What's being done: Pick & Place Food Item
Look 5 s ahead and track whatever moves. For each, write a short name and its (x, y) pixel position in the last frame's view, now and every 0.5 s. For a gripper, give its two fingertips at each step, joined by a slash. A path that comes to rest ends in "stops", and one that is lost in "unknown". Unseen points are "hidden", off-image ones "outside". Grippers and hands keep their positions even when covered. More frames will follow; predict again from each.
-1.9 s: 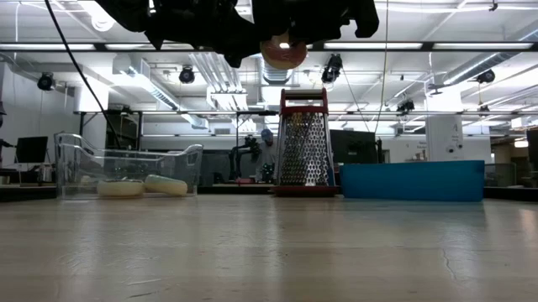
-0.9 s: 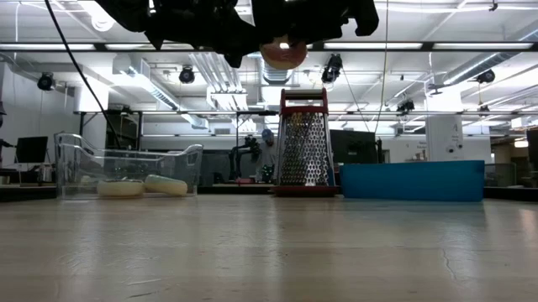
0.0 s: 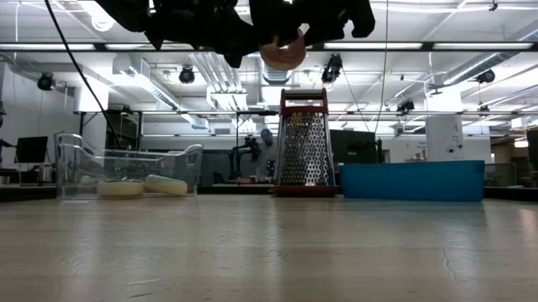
pink frosted donut: (282, 47) (283, 45) (283, 50) (282, 54) (282, 54) (280, 57) (278, 61) (255, 67) (192, 80) (167, 104) (158, 127)
robot's left gripper: (272, 43)/(271, 39) (271, 46)/(270, 41) (271, 46)/(270, 42) (270, 50)/(268, 46) (270, 49)/(268, 45) (269, 52)/(267, 48) (267, 57)/(265, 53) (252, 54)/(250, 50) (189, 74)/(192, 72) (164, 94)/(168, 94) (157, 112)/(161, 113)
robot's right gripper: (282, 43)/(301, 44) (283, 16)/(302, 15) outside outside/(392, 4) (366, 23)/(381, 31) (269, 30)/(278, 34) (326, 47)/(330, 54) (370, 47)/(371, 57) (371, 43)/(372, 53) stops

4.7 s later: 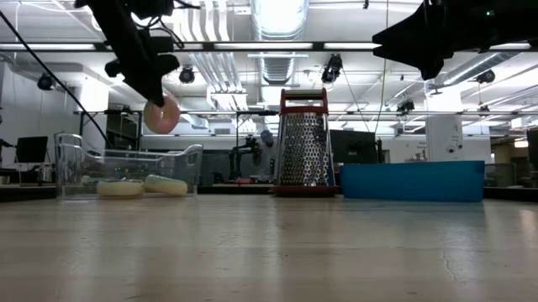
pink frosted donut: (161, 114) (156, 135) (147, 146) (137, 153) (123, 162) (94, 177) (88, 180) stops
robot's left gripper: (159, 104)/(163, 105) (153, 123)/(158, 123) (145, 134)/(149, 135) (145, 137)/(150, 137) (141, 137)/(154, 136) (140, 137)/(156, 136) (142, 136)/(157, 136) (157, 127)/(172, 124) (173, 117)/(186, 113) (213, 52)/(215, 41) (196, 19)/(192, 5)

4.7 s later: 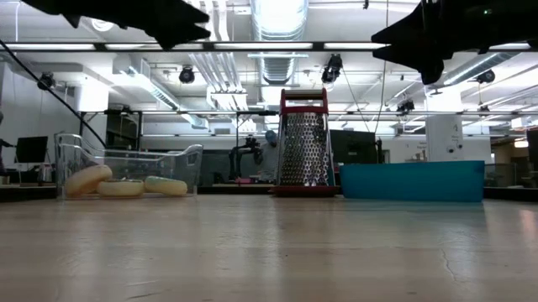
robot's left gripper: (212, 36)/(209, 22) (192, 24)/(187, 10) (193, 35)/(187, 22) (193, 37)/(187, 24) stops
robot's right gripper: (370, 41)/(372, 54) (364, 38)/(365, 49) outside (484, 25)/(495, 37) outside outside outside outside outside outside outside

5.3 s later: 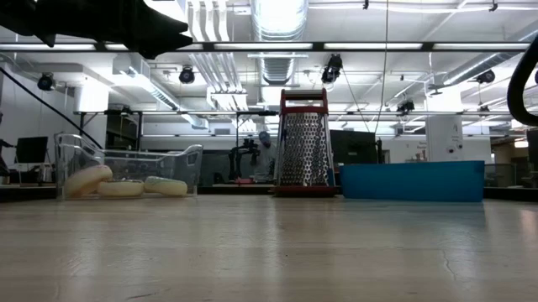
red snack packet: hidden hidden hidden hidden hidden hidden (473, 119) (444, 111) (432, 97) (432, 96) (428, 113)
robot's right gripper: outside outside outside outside outside outside (454, 64)/(454, 64) (417, 53)/(417, 53) (407, 49)/(407, 49) (412, 62)/(412, 62) (398, 85)/(398, 85)

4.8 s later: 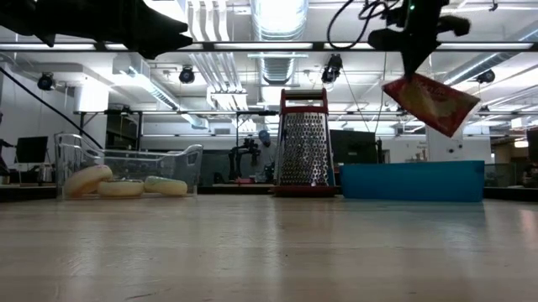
red snack packet: (432, 103) (422, 128) (419, 153) (404, 159) (398, 164) (398, 166) hidden hidden hidden hidden hidden
robot's right gripper: (410, 74)/(410, 74) (394, 105)/(394, 105) (389, 137)/(389, 137) (380, 146)/(380, 146) (373, 144)/(373, 144) (386, 156)/(386, 156) (392, 177)/(392, 177) (392, 186)/(392, 186) (388, 185)/(389, 185) (383, 184)/(391, 184) (378, 183)/(391, 184)

